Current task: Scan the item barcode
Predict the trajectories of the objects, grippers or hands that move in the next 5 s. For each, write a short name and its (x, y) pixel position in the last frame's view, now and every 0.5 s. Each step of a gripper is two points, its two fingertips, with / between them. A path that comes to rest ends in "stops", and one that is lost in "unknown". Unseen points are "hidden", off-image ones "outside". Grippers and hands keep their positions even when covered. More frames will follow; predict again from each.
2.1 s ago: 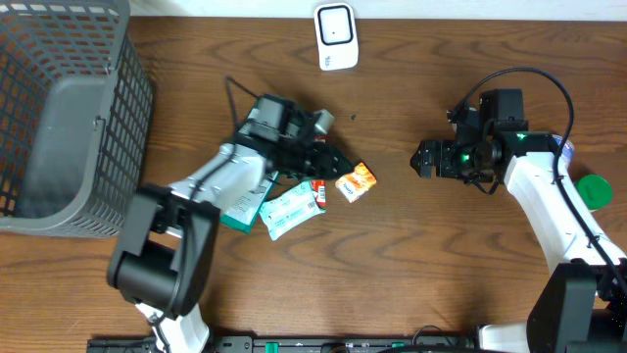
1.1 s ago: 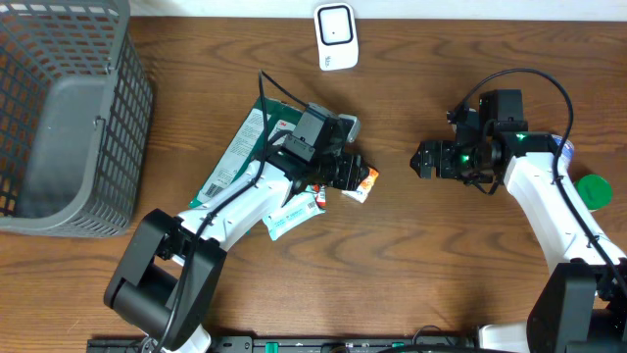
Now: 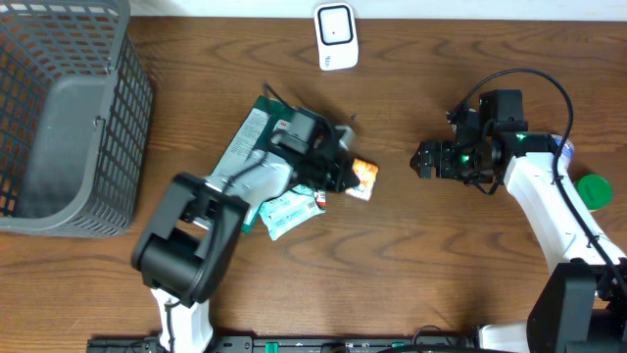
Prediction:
small orange tissue pack: (361, 179) (343, 140) (337, 128) (326, 112) (294, 86) (282, 100) hidden hidden hidden hidden (450, 172)
robot's left gripper: (356, 183)/(357, 183) (332, 140)/(333, 140) (329, 125)/(329, 125) (324, 121)/(324, 121) (287, 69)/(287, 69) (271, 105)/(273, 105) (309, 25)/(311, 25) (322, 27)/(324, 28) (319, 32)/(320, 33) (369, 96)/(371, 97) (473, 187)/(476, 188)
robot's right gripper: (413, 162)/(454, 167) (414, 165)/(455, 169) (422, 164)/(463, 170) (422, 164)/(463, 171) (422, 164)/(463, 171) (421, 165)/(463, 171) (421, 165)/(462, 172) (421, 165)/(462, 172) (421, 165)/(462, 172) (435, 147)/(474, 161) (491, 123)/(534, 138)

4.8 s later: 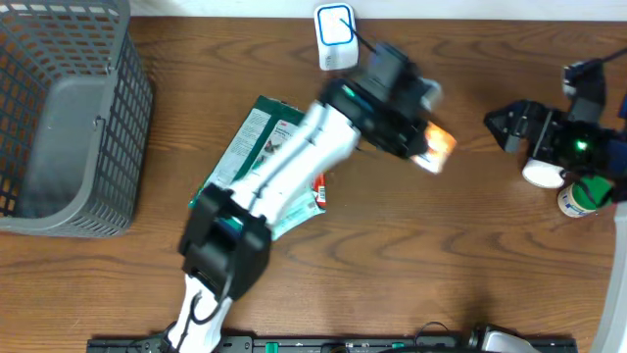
small orange tissue pack: (433, 147) (469, 200) (477, 211) (478, 211) hidden (503, 200) (503, 200) (503, 200) hidden hidden hidden
red stick sachet: (318, 172) (318, 172) (318, 172) (318, 172) (318, 172) (318, 172) (318, 172) (318, 172) (335, 177) (345, 180) (352, 184)
robot's left gripper: (426, 150)/(427, 150) (481, 196)/(509, 216) (377, 137)/(415, 150) (222, 112)/(266, 105) (209, 131)/(253, 122) (198, 139)/(243, 134) (194, 142)/(240, 137) (177, 139)/(223, 132) (176, 139)/(223, 132) (176, 139)/(223, 132) (183, 143)/(228, 136)
robot's right gripper: (486, 118)/(530, 132) (490, 126)/(533, 140) (466, 136)/(510, 147) (408, 198)/(408, 198) (463, 221)/(465, 221) (400, 174)/(420, 181) (309, 168)/(334, 167) (307, 151)/(331, 151) (364, 156)/(392, 161) (350, 164)/(383, 166) (355, 169)/(385, 170)

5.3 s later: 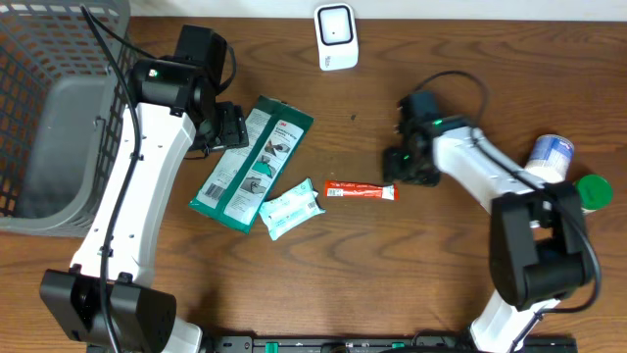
red stick sachet: (362, 190) (360, 193) (359, 196) (357, 190) (351, 150) (335, 103) (329, 94) (324, 85) (319, 76) (317, 71) (287, 59)
robot's left gripper: (187, 148)/(232, 141) (193, 147)/(237, 139) (193, 147)/(237, 139) (205, 143)/(249, 135) (256, 128)/(289, 120) (303, 108)/(331, 110) (303, 90)/(331, 89) (321, 85)/(323, 85) (316, 88)/(333, 87) (325, 80)/(327, 80) (289, 66)/(290, 66)
robot's right gripper: (386, 175)/(413, 177) (372, 183)/(393, 168) (376, 216)/(385, 191) (371, 202)/(371, 202) (357, 170)/(357, 170) (337, 128)/(337, 128) (319, 120)/(319, 120) (320, 112)/(320, 112) (320, 105)/(320, 105) (318, 103)/(327, 104) (364, 121)/(375, 122)

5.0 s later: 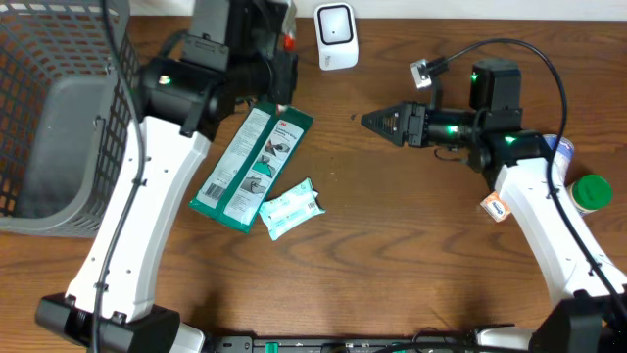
red stick sachet: (287, 59) hidden hidden (332, 13) (329, 19) (333, 52) (341, 102) (401, 142) (478, 178) stops
robot's left gripper: (289, 66)/(290, 66) (283, 6)/(285, 7) (303, 8)/(304, 9) (312, 24)/(313, 25) (313, 27)/(314, 28) (313, 26)/(314, 27) (332, 105)/(334, 105) (452, 158)/(460, 161) (424, 154)/(453, 166) (240, 142)/(262, 140) (255, 192)/(257, 192)
robot's right gripper: (364, 121)/(375, 122) (353, 192)/(390, 193) (358, 196)/(399, 195) (358, 196)/(399, 195) (358, 196)/(399, 195) (358, 196)/(399, 195) (359, 190)/(390, 187) (482, 156)/(491, 161) (471, 156)/(499, 171) (379, 168)/(396, 166) (313, 194)/(313, 194)

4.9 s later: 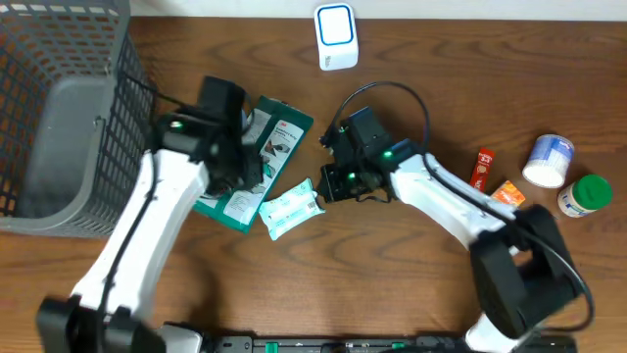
mint green wipes packet: (292, 209) (298, 207) (315, 204) (319, 203) (323, 201) (327, 200) (329, 198) stops
robot's left gripper: (242, 179)/(246, 178) (279, 223)/(281, 223) (301, 215)/(302, 215) (310, 212)/(313, 212) (307, 223)/(310, 223) (305, 216)/(310, 217) (305, 203)/(308, 203) (308, 209)/(310, 209) (303, 189)/(309, 189) (313, 195)/(318, 195) (312, 197)/(318, 197)
robot's right gripper: (319, 191)/(319, 191) (311, 208)/(311, 208) (351, 204)/(351, 204) (364, 169)/(366, 169) (336, 186)/(336, 186) (348, 204)/(348, 204) (332, 185)/(332, 185) (331, 192)/(331, 192) (335, 187)/(357, 186) (354, 180)/(376, 182) (341, 187)/(356, 188)

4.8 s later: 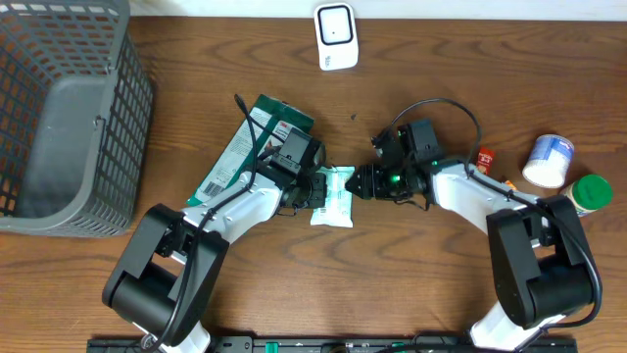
mint green wipes packet: (333, 196) (334, 195) (334, 193) (350, 190) (373, 185) (386, 182) hidden hidden hidden hidden hidden
robot's left gripper: (313, 196)/(318, 196) (312, 199)/(317, 199) (312, 199)/(317, 199) (250, 157)/(256, 155) (223, 156)/(228, 155) (194, 143)/(200, 142) (175, 131)/(211, 124) stops
robot's right gripper: (347, 187)/(365, 188) (336, 192)/(350, 195) (334, 192)/(334, 192) (349, 181)/(349, 181) (360, 193)/(360, 193) (393, 149)/(394, 148) (413, 96)/(414, 95) (351, 30)/(352, 29) (306, 26)/(306, 25) (312, 25)/(312, 24) (317, 22)/(317, 21)

